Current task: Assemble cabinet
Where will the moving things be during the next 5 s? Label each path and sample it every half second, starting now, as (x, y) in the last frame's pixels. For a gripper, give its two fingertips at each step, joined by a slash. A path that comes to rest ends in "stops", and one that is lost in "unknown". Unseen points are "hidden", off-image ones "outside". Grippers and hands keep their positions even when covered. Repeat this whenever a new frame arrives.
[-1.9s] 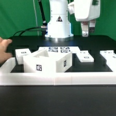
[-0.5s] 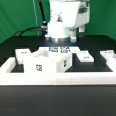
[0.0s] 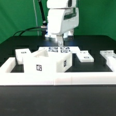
white cabinet body: (48, 61) (48, 61) (48, 61) (49, 61) (51, 61) (50, 61) (50, 61) (53, 62) (67, 63) (78, 63) (87, 63)
gripper: (62, 45)/(69, 41) (59, 49)/(68, 44) (60, 58)/(69, 52) (62, 62)/(69, 56) (65, 60)/(66, 58) (65, 59)/(66, 59) (62, 59)/(62, 58) (62, 59)/(62, 59) (71, 60)/(71, 60) (76, 61)/(76, 60) (89, 61)/(88, 61)

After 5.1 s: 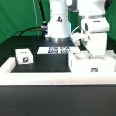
white cabinet body: (91, 63) (96, 63) stops
white cabinet door panel: (110, 56) (110, 56) (110, 56) (110, 56) (110, 56) (110, 56) (110, 56) (110, 56) (111, 56) (111, 56) (106, 53)
gripper: (92, 61)/(91, 61) (97, 61)/(97, 61) (99, 57)/(96, 54) (99, 43)/(96, 39) (100, 43)/(97, 40) (110, 46)/(106, 43) (111, 49)/(107, 46) (111, 54)/(107, 50) (111, 55)/(108, 51) (109, 53)/(108, 53) (109, 53)/(108, 52)

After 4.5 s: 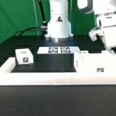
white cabinet door panel: (111, 56) (106, 53) (102, 50) (97, 47) (96, 47) (96, 48) (97, 49) (98, 49) (98, 50) (99, 51) (99, 51)
gripper: (109, 53)/(108, 53) (109, 53)/(108, 52) (101, 44)/(101, 44) (95, 44)/(95, 44) (95, 45)/(94, 44) (94, 45)/(94, 45) (94, 46)/(94, 45) (96, 46)/(96, 46) (97, 47)/(96, 46) (97, 48)/(97, 47) (97, 48)/(97, 47)

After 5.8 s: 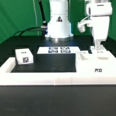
white cabinet door panel: (100, 51) (100, 54) (101, 57) (101, 57) (101, 58) stops
gripper: (97, 48)/(97, 48) (98, 50)/(98, 49) (99, 53)/(99, 52) (99, 55)/(99, 54) (100, 53)/(100, 51) (99, 45)/(97, 40) (95, 43)/(92, 38) (95, 48)/(87, 42) (92, 48)/(85, 42) (87, 47)/(80, 41) (87, 48)/(80, 42)

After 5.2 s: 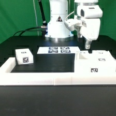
white cabinet door panel: (85, 56) (85, 56) (85, 56) (85, 56) (85, 56) (84, 56) (82, 50) (80, 47) (80, 47) (81, 47) (82, 46)
gripper: (87, 48)/(80, 42) (88, 50)/(82, 45) (89, 53)/(82, 49) (88, 55)/(82, 51) (85, 55)/(83, 53) (84, 54)/(84, 53) (83, 47)/(83, 46) (81, 46)/(81, 45) (81, 45)/(82, 44) (83, 45)/(83, 45) (84, 44)/(84, 44)

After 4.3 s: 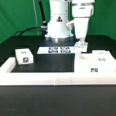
white cabinet body: (94, 63) (94, 63) (94, 63) (94, 63) (95, 63) (95, 63) (97, 64) stops
white cabinet door panel: (101, 58) (101, 58) (101, 58) (101, 58) (102, 58) (102, 58) (104, 59) (105, 59) stops
white cabinet door panel: (81, 47) (82, 47) (83, 47) (82, 49) (85, 49) (85, 50) (85, 50) (85, 51) (86, 51) (86, 52) (87, 53)
gripper: (82, 45)/(82, 45) (84, 45)/(84, 44) (85, 45)/(85, 44) (84, 47)/(84, 47) (87, 47)/(87, 47) (86, 48)/(86, 48) (86, 49)/(86, 49) (86, 49)/(86, 49) (86, 49)/(86, 49) (87, 51)/(87, 50) (87, 52)/(87, 51)

